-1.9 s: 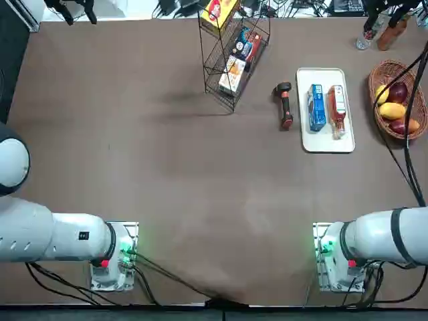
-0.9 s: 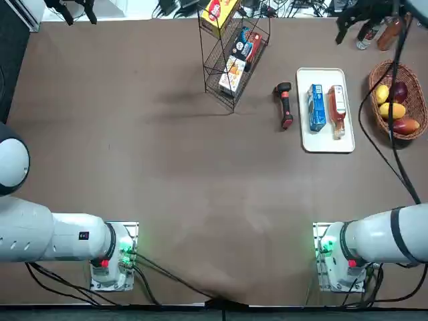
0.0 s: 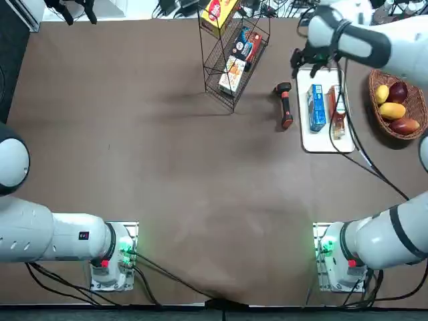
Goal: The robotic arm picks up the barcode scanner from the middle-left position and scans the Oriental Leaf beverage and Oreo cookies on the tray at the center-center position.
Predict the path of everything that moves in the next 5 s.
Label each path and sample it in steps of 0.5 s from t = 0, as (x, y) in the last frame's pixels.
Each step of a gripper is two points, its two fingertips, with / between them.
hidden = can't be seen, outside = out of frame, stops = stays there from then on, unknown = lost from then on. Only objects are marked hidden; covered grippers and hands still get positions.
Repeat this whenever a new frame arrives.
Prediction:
black and red barcode scanner: (286, 104) (286, 104) (286, 104) (286, 104) (286, 104) (286, 104) (288, 99) (300, 90) (316, 88) (329, 87) (329, 90)
right gripper: (294, 78)/(312, 77) (279, 90)/(297, 90) (277, 97)/(294, 97) (277, 100)/(293, 100) (277, 102)/(292, 102) (280, 105)/(289, 105) (283, 100)/(292, 100) (294, 91)/(303, 91) (310, 89)/(319, 90) (323, 88)/(332, 90) (323, 92)/(332, 94)

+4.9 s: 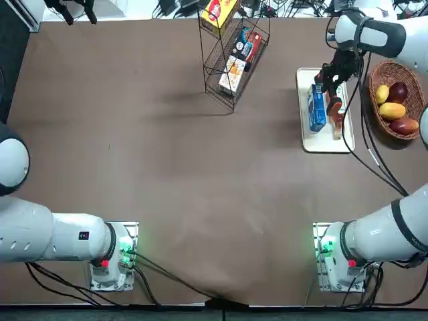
black and red barcode scanner: (329, 90) (329, 90) (334, 89) (341, 88) (348, 88) (345, 88) (321, 88) (298, 90) (290, 100) (288, 103) (288, 104)
right gripper: (323, 92)/(332, 94) (323, 92)/(332, 94) (328, 90)/(336, 92) (335, 90)/(344, 92) (342, 90)/(351, 92) (339, 89)/(348, 92) (315, 88)/(324, 91) (293, 90)/(301, 92) (285, 101)/(294, 102) (283, 104)/(291, 105) (284, 97)/(295, 99)

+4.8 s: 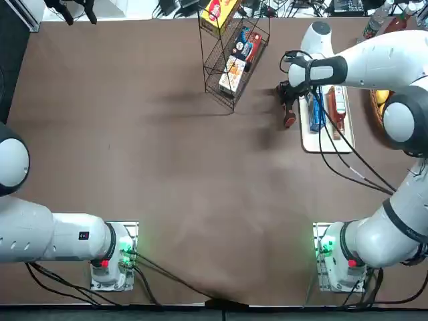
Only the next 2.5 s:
right gripper: (282, 104)/(292, 106) (289, 83)/(303, 84) (300, 62)/(318, 63) (327, 39)/(348, 41) (346, 34)/(368, 35) (352, 33)/(373, 33)

